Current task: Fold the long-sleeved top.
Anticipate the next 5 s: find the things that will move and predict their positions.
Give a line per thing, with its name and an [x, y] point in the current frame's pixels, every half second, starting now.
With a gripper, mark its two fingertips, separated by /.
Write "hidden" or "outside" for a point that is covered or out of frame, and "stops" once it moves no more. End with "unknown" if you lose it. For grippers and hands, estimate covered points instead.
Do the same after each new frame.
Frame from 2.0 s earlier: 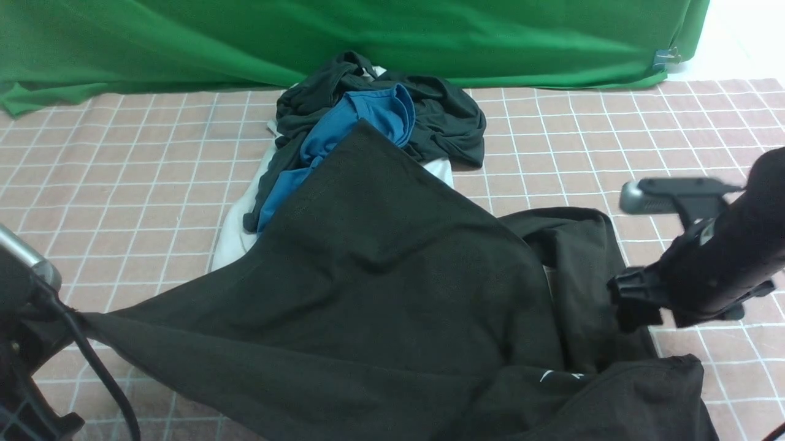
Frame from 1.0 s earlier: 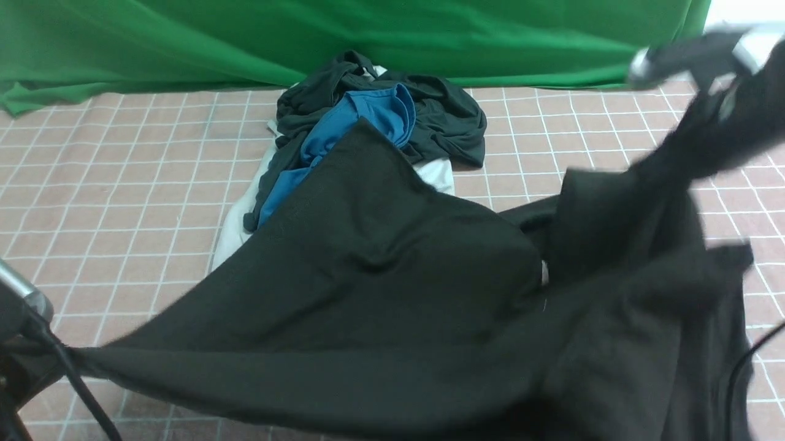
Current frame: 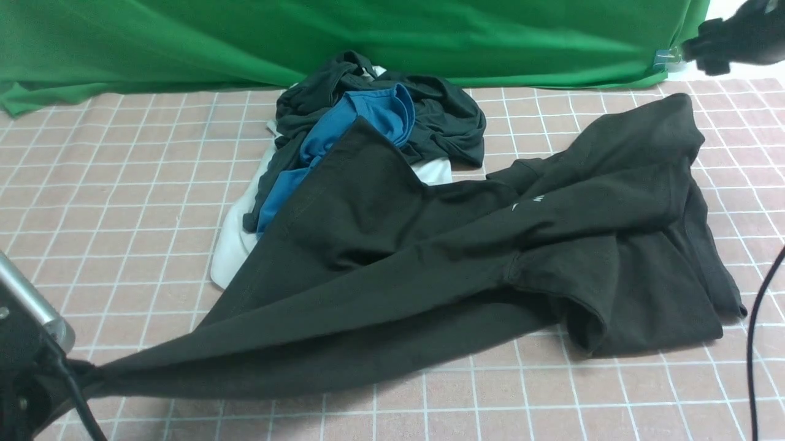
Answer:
black long-sleeved top: [464, 262] [464, 262] [464, 262] [464, 262] [454, 284] [473, 306] [472, 292] [478, 292] stops
robot's left gripper: [51, 410]/[54, 414] [53, 400]/[57, 403] [64, 398]/[68, 402] [65, 399]/[68, 403] [61, 398]/[64, 402] [58, 391]/[62, 395] [60, 389]/[63, 393] [72, 393]/[76, 397] stops
robot's right gripper: [731, 131]/outside [625, 391]/[671, 359] [577, 405]/[623, 378] [647, 381]/[653, 378] [733, 432]/[741, 427] outside [760, 267]/[769, 259] [665, 186]/[678, 174] [680, 253]/[737, 235] [628, 339]/[685, 347] [576, 386]/[632, 403]

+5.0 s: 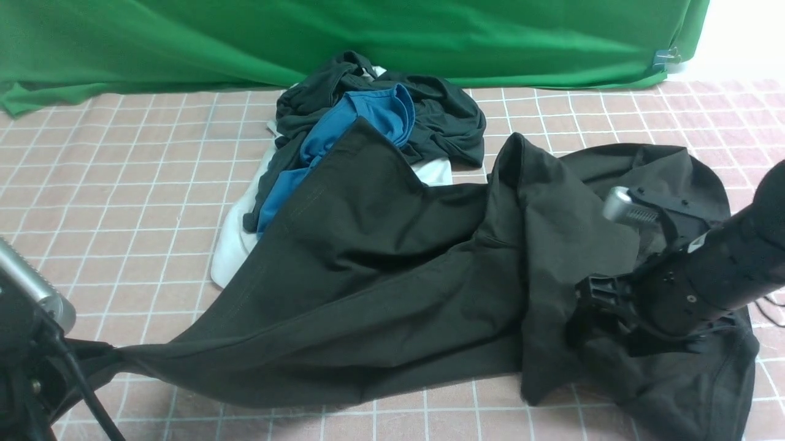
black long-sleeved top: [483, 292] [483, 292] [483, 292] [483, 292] [486, 289] [481, 294] [470, 305] [465, 313] [467, 316] stops
robot's left gripper: [73, 390]/[76, 394] [73, 390]/[76, 394] [74, 385]/[77, 388] [68, 387]/[72, 391] [37, 320]/[41, 324] outside outside outside outside outside outside
robot's right gripper: [576, 386]/[632, 403] [550, 361]/[598, 378] [521, 345]/[564, 354] [589, 339]/[592, 339] outside outside outside outside [457, 283]/[461, 282] [375, 237]/[410, 240] [461, 289]/[480, 283]

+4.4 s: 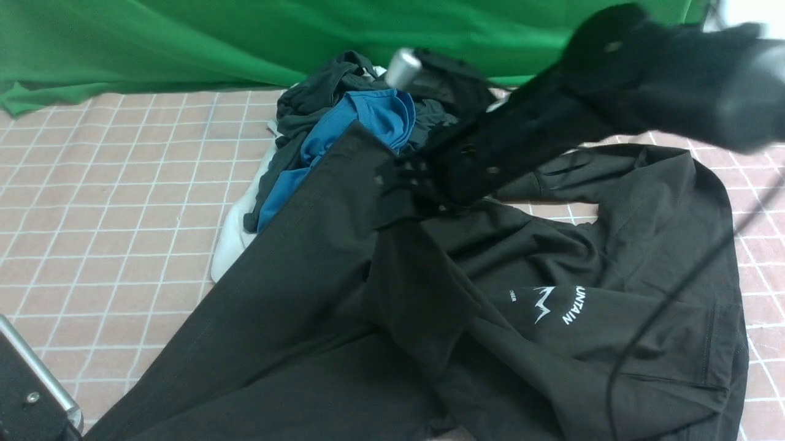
robot's right gripper: [385, 251]/[405, 253] [442, 223]/[469, 221] [454, 378]/[456, 377] [391, 231]/[401, 224] [601, 346]/[621, 333] outside/[704, 434] outside/[676, 408] outside/[651, 399] [636, 412]/[639, 407] outside outside

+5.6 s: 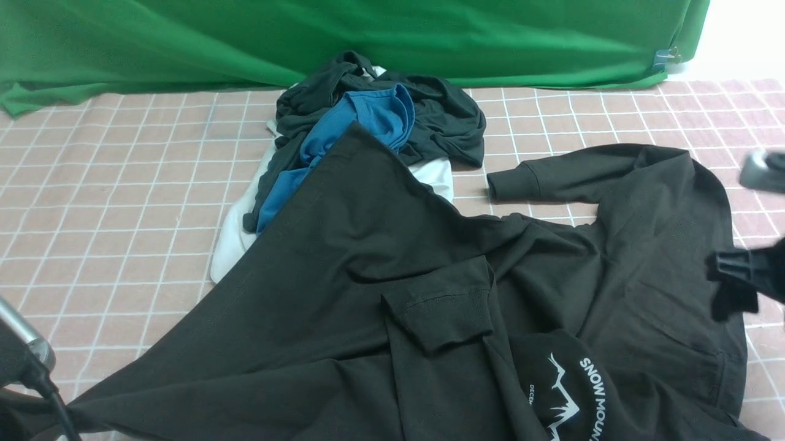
black long-sleeved top: [466, 328] [466, 328] [469, 328] [495, 323] [505, 322] [505, 323] [505, 323] [505, 324] [505, 325] [505, 328] [503, 343]
robot's right gripper: [739, 379]/outside [713, 416]/[773, 436] [736, 391]/[744, 392] outside outside [729, 261]/[773, 251] outside outside outside outside outside

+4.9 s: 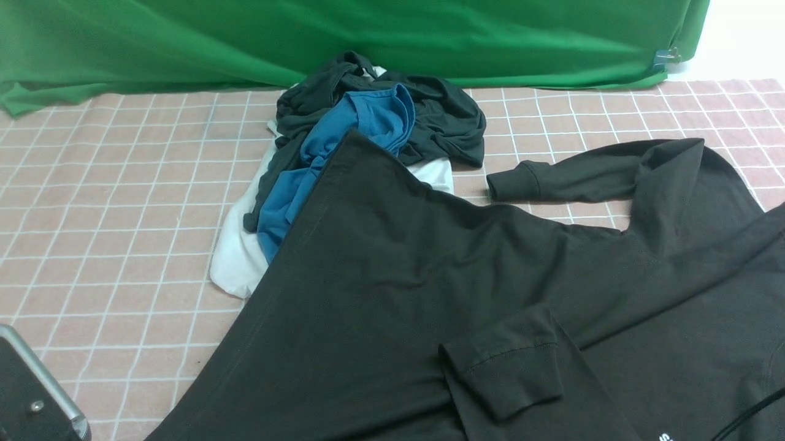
robot's right gripper: outside outside [564, 437]/[565, 370] outside/[531, 394] [530, 431]/[528, 418] [499, 365]/[498, 358] [482, 339]/[484, 294] [509, 226]/[537, 191] outside [479, 385]/[481, 383] [475, 266]/[478, 264]

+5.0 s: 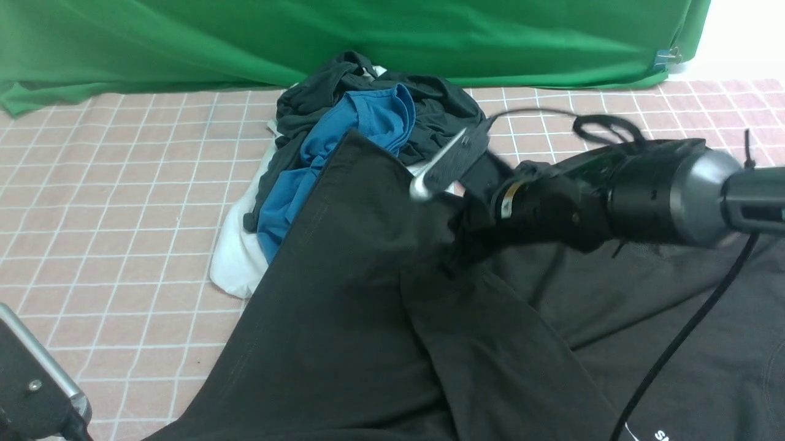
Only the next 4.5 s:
robot's right gripper: [475, 266]/[478, 264] [552, 434]/[558, 421] outside outside outside outside [657, 285]/[704, 272] [655, 188]/[693, 179] [557, 213]/[578, 184] [543, 226]/[552, 210]

